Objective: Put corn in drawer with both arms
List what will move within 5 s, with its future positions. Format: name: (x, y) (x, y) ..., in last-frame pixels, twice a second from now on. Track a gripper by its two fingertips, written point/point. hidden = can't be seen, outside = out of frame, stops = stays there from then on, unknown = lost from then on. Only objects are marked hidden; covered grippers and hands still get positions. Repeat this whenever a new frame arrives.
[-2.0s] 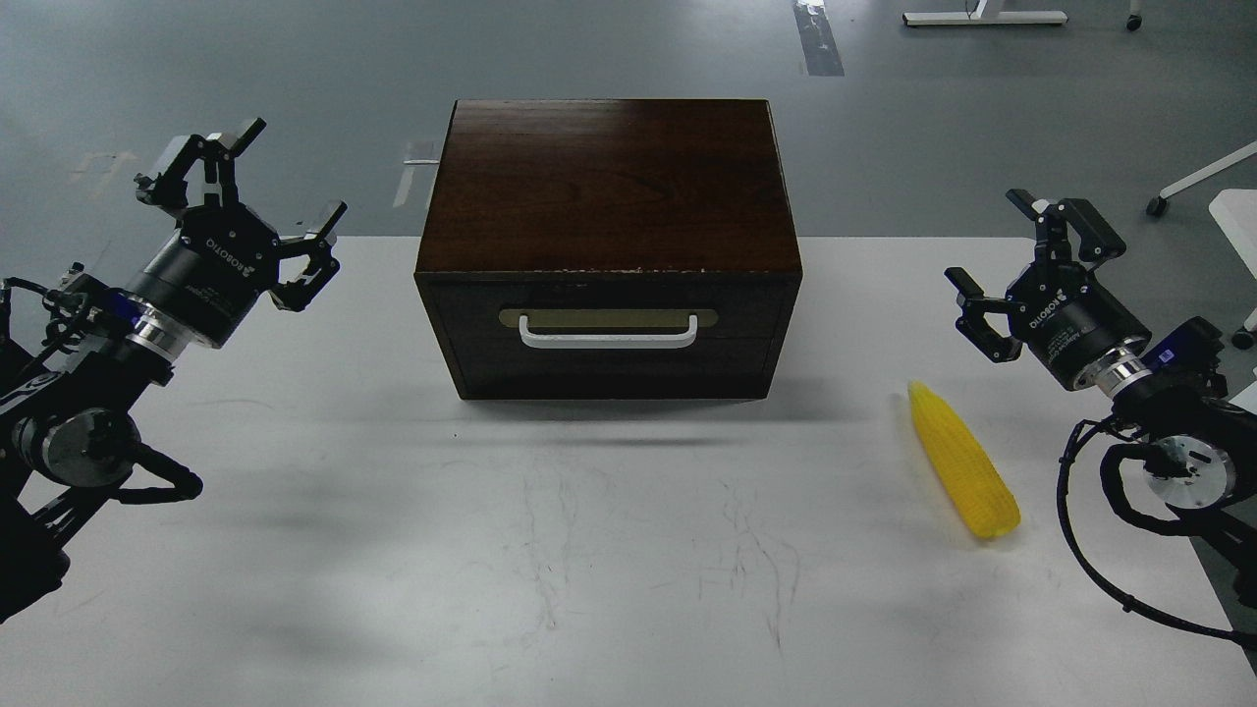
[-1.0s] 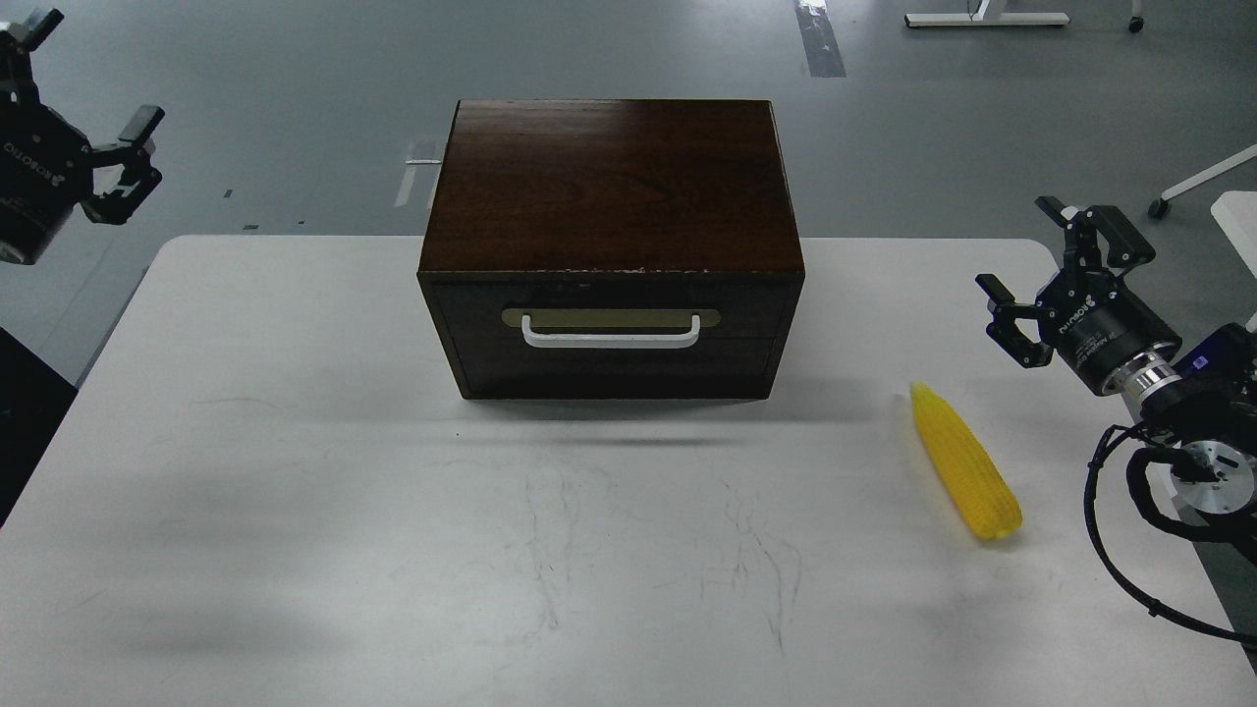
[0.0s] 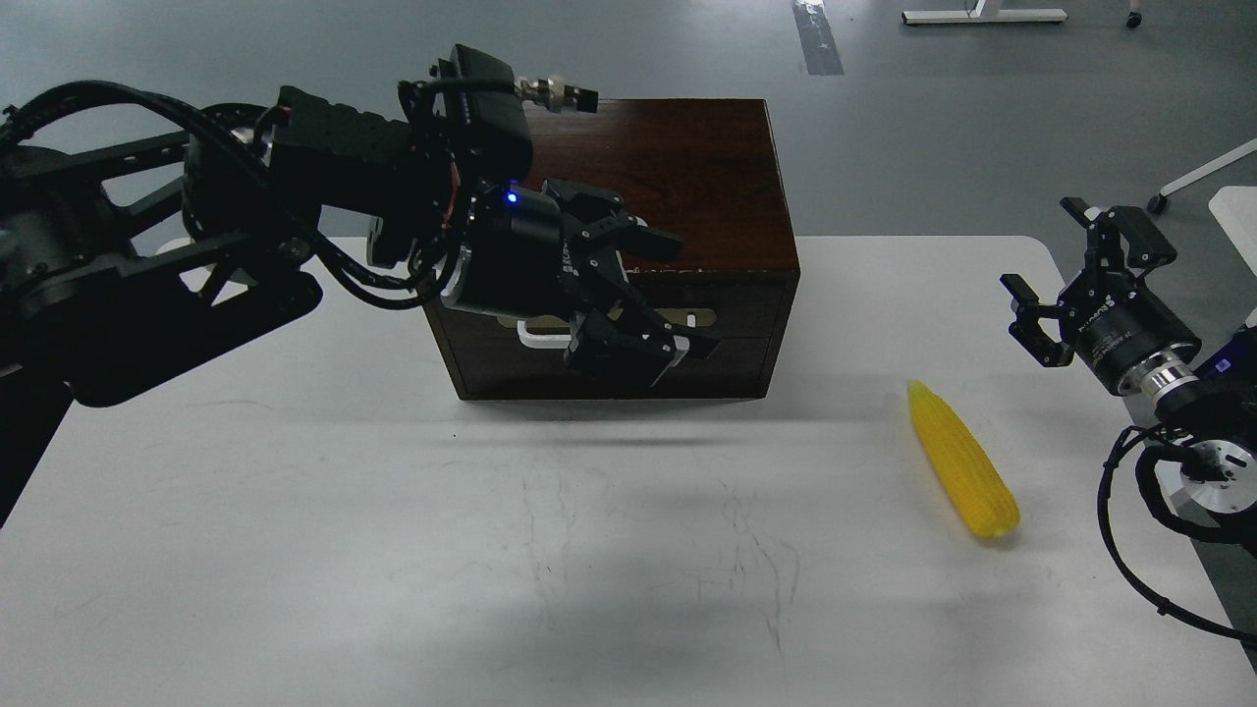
wooden drawer with white handle: (609, 308) (609, 308) (609, 308) (609, 308) (609, 308) (609, 325) (609, 351) stops
robot's left gripper: (713, 351)/(681, 263) (644, 393)/(629, 305) (632, 405)/(617, 320) (629, 415)/(613, 331) (622, 421)/(607, 338) (628, 461)/(620, 374) (615, 518)/(616, 423) (616, 530)/(620, 434) (605, 521)/(607, 425) (617, 508)/(620, 412) (612, 511)/(614, 416)

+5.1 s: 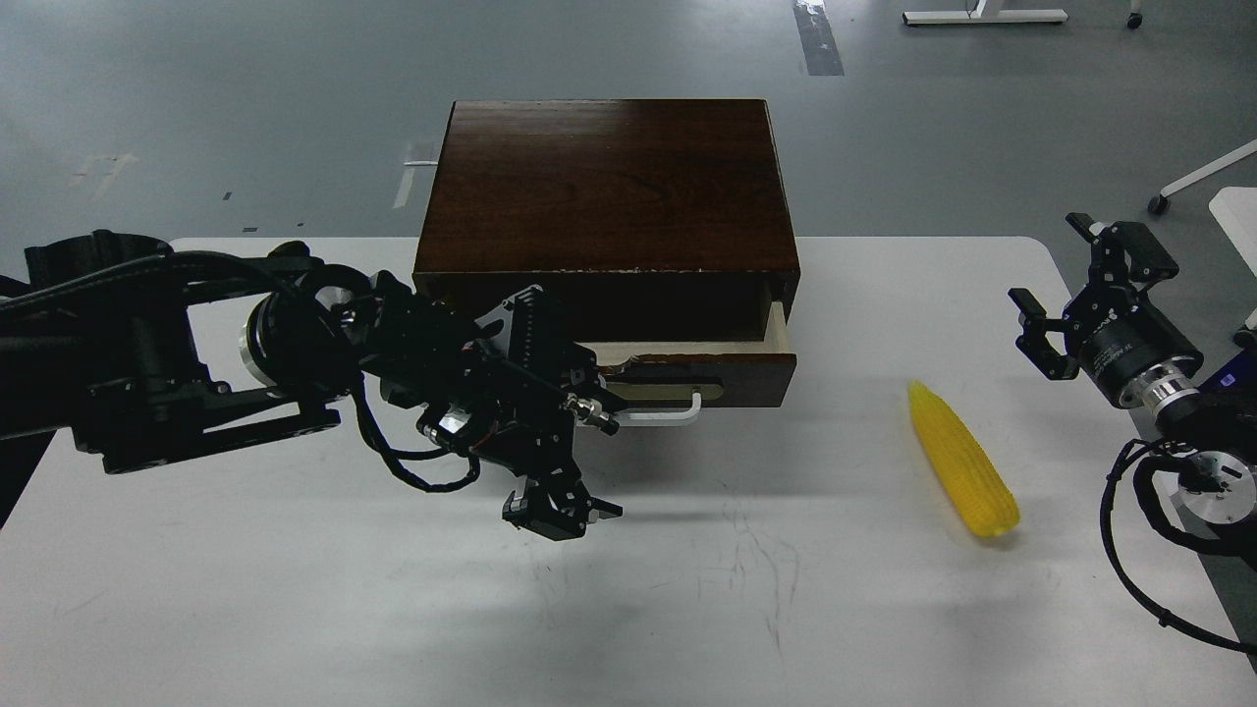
yellow corn cob: (964, 464) (964, 464) (964, 464) (964, 464) (964, 464) (964, 464) (962, 453) (958, 424) (820, 233) (626, 238) (581, 302)
robot's left gripper: (613, 511)/(615, 416) (628, 447)/(621, 343) (424, 42)/(430, 128) (206, 184)/(252, 266) (237, 241)/(282, 318) (240, 243)/(284, 320) (239, 240)/(284, 317) (238, 238)/(284, 315) (235, 228)/(283, 306) (223, 223)/(272, 301) (211, 222)/(260, 300)
robot's right gripper: (1076, 219)/(1019, 287) (1078, 220)/(1021, 289) (1075, 228)/(1020, 296) (1062, 267)/(1025, 338) (1025, 394)/(1068, 429) (971, 438)/(1026, 446) (967, 472)/(967, 472) (964, 434)/(964, 434) (874, 187)/(874, 187) (627, 258)/(627, 258) (620, 307)/(620, 307)

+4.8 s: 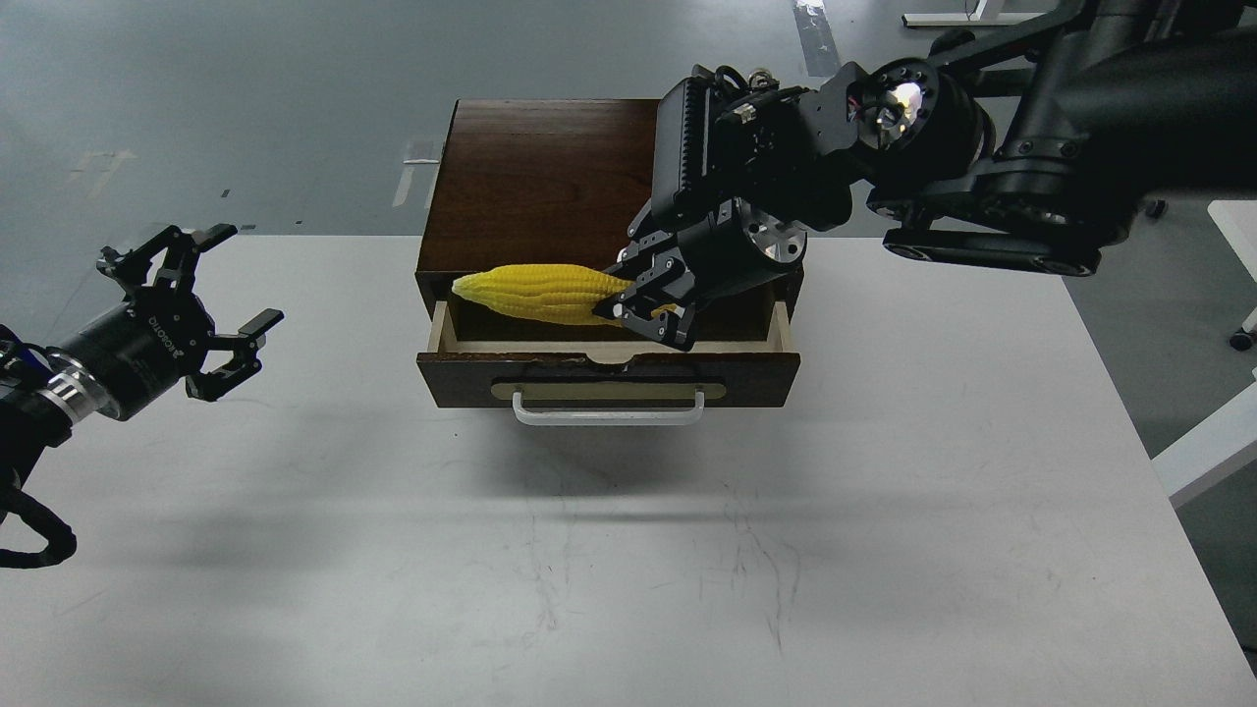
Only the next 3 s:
yellow corn cob: (562, 295) (601, 310) (617, 308) (629, 317) (642, 327) stops
robot's left gripper: (217, 222)/(266, 300) (208, 222)/(257, 300) (208, 225)/(257, 303) (209, 226)/(257, 304) (207, 225)/(256, 303) (216, 226)/(265, 304) (252, 236)/(299, 312)
robot's right gripper: (608, 301)/(608, 301) (643, 327)/(644, 310) (654, 337)/(657, 291) (655, 342)/(659, 285) (645, 318)/(652, 254) (679, 49)/(749, 18) (966, 16)/(958, 94)

